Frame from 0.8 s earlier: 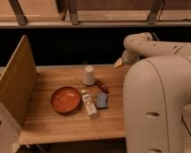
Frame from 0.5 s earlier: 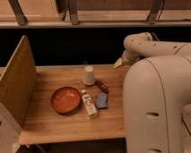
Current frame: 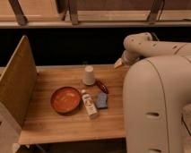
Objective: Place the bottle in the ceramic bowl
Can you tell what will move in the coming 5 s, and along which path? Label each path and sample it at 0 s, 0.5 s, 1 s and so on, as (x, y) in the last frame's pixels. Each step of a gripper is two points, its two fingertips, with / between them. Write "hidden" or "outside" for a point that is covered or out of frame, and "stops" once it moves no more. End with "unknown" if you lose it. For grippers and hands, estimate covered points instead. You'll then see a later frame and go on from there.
robot gripper: (115, 68)/(131, 68) (115, 68)/(131, 68) (115, 68)/(131, 68) (115, 68)/(131, 68) (115, 68)/(131, 69) (106, 76)/(122, 75) (92, 89)/(108, 84) (85, 96)/(102, 90) (85, 100)/(102, 93) (84, 105)/(101, 98) (79, 111)/(98, 105)

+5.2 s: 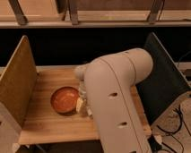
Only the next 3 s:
white plastic bottle: (89, 104) (86, 107) (91, 99) (78, 94) (66, 89) (61, 90) (60, 91)
robot gripper: (78, 112)/(97, 106) (81, 111)/(91, 107) (88, 102)/(95, 98) (75, 99)/(82, 94) (63, 95)/(69, 90) (59, 96)/(65, 91) (58, 98)/(64, 91)

